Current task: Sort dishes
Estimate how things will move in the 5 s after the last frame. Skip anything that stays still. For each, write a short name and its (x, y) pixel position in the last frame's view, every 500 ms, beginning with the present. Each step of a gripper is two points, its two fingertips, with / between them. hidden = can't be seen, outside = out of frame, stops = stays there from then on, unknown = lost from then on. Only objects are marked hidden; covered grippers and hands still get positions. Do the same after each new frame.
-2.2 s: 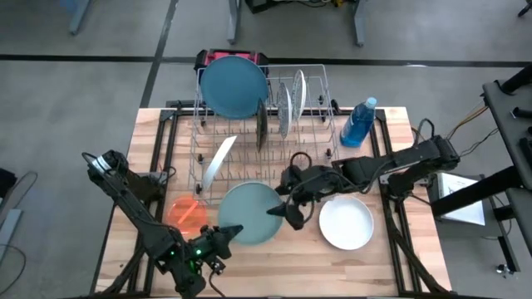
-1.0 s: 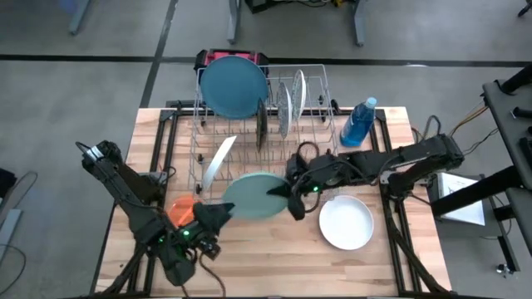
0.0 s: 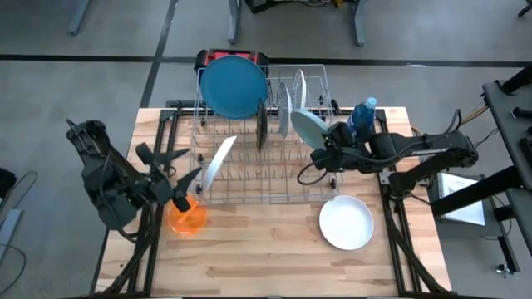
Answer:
light teal plate: (313, 131) (310, 134) (308, 137) (308, 139) (309, 141) (310, 145) (311, 149) (310, 150) (310, 152) (311, 156) (313, 160)
robot's left gripper: (190, 150)/(201, 166) (177, 133)/(189, 150) (169, 124)/(182, 141) (174, 129)/(185, 146) (179, 135)/(190, 153) (183, 140)/(193, 158) (186, 144)/(196, 162) stops
robot's right gripper: (324, 134)/(325, 133) (326, 138)/(327, 138) (314, 144)/(316, 144) (316, 143)/(318, 142) (317, 144)/(319, 144) (317, 147)/(319, 146) (315, 148)/(318, 147) (314, 148)/(318, 147) (313, 149)/(319, 147) (311, 149)/(320, 146) (308, 151)/(320, 147)

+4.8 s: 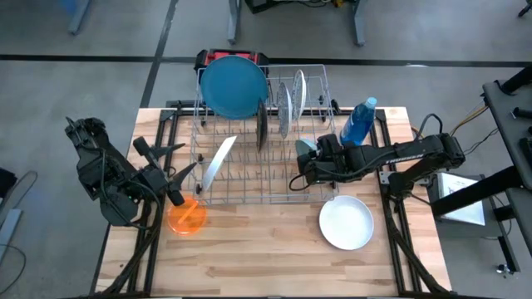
robot's left gripper: (186, 144)/(196, 161) (186, 145)/(197, 162) (205, 174)/(209, 193) (221, 194)/(224, 210) (228, 207)/(231, 223) (232, 223)/(233, 240) stops
robot's right gripper: (310, 150)/(320, 147) (307, 150)/(320, 145) (316, 148)/(329, 140) (329, 202)/(335, 191) (333, 247)/(336, 238) (334, 252)/(337, 244) (334, 248)/(337, 243) (335, 248)/(335, 248) (335, 247)/(338, 242) (337, 248)/(337, 248) (341, 248)/(341, 247)

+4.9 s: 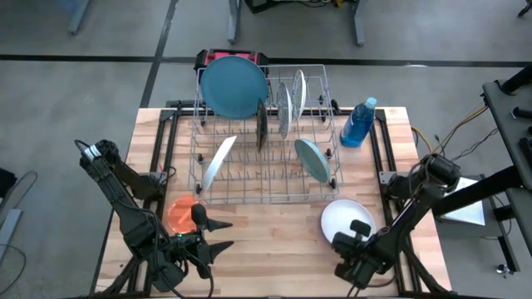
white plate: (348, 225) (343, 224) (303, 232) (288, 236) (280, 238) (272, 229) (261, 224) (254, 222) (254, 223) (254, 226) (264, 215)
robot's left gripper: (233, 225)/(234, 241) (235, 234)/(234, 250) (250, 234)/(250, 251) (258, 231)/(256, 246) (263, 234)/(260, 248) (256, 245)/(256, 246) (245, 239)/(245, 239) (246, 241)/(246, 241) (249, 246)/(249, 246) (249, 241)/(248, 244) (228, 228)/(228, 239)
robot's right gripper: (340, 249)/(340, 249) (340, 245)/(340, 245) (314, 259)/(314, 259) (302, 264)/(302, 264) (295, 263)/(295, 263) (295, 257)/(294, 251) (303, 252)/(306, 238) (290, 233)/(297, 219) (269, 231)/(274, 215) (269, 222)/(269, 220) (278, 204)/(278, 202)

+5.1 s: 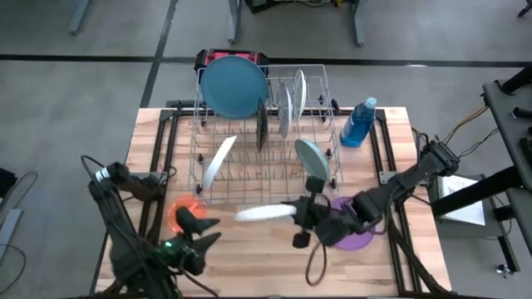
white plate: (266, 213) (288, 258) (273, 217) (257, 177) (254, 151) (272, 149) (285, 148) stops
robot's left gripper: (221, 221)/(222, 233) (203, 190)/(209, 205) (179, 148)/(189, 162) (158, 116)/(169, 132) (155, 110)/(165, 126) (155, 108)/(163, 125) (154, 107)/(162, 124) (159, 116)/(167, 132) stops
robot's right gripper: (280, 206)/(281, 204) (290, 257)/(290, 257) (287, 185)/(289, 183) (294, 152)/(296, 152) (275, 141)/(276, 140) (302, 146)/(303, 145) (300, 150)/(301, 149) (300, 155)/(302, 154) stops

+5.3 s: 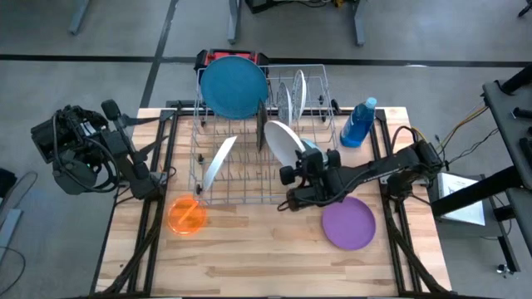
white plate: (286, 147) (280, 141) (287, 136) (286, 146) (286, 148) (285, 148) (284, 151) stops
robot's left gripper: (161, 119)/(169, 135) (161, 119)/(169, 135) (162, 120)/(169, 136) (167, 128)/(175, 144) stops
robot's right gripper: (298, 151)/(300, 150) (292, 148)/(294, 147) (307, 138)/(308, 137) (301, 145)/(302, 145) (299, 146)/(301, 146) (298, 145)/(299, 144) (297, 146)/(299, 145) (295, 149)/(298, 147) (294, 151)/(299, 147) stops

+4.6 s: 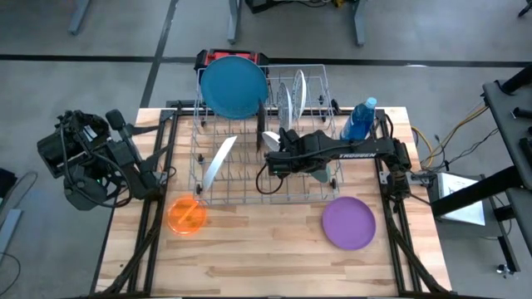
white plate: (283, 154) (283, 154) (284, 156) (285, 157) (285, 159) (286, 161) (288, 167) stops
robot's left gripper: (166, 126)/(174, 142) (166, 127)/(174, 143) (167, 127)/(174, 143) (167, 127)/(174, 143) (167, 127)/(175, 143) (167, 128)/(175, 144) (167, 128)/(175, 144) (167, 128)/(175, 144) (169, 130)/(176, 146) (169, 132)/(176, 148) (178, 148)/(183, 165)
robot's right gripper: (292, 152)/(301, 146) (291, 153)/(302, 146) (291, 153)/(302, 146) (291, 155)/(303, 147) (290, 158)/(303, 149) (290, 163)/(304, 151) (291, 170)/(304, 158) (291, 174)/(304, 161) (291, 180)/(304, 168) (296, 185)/(308, 173) (316, 197)/(325, 181)

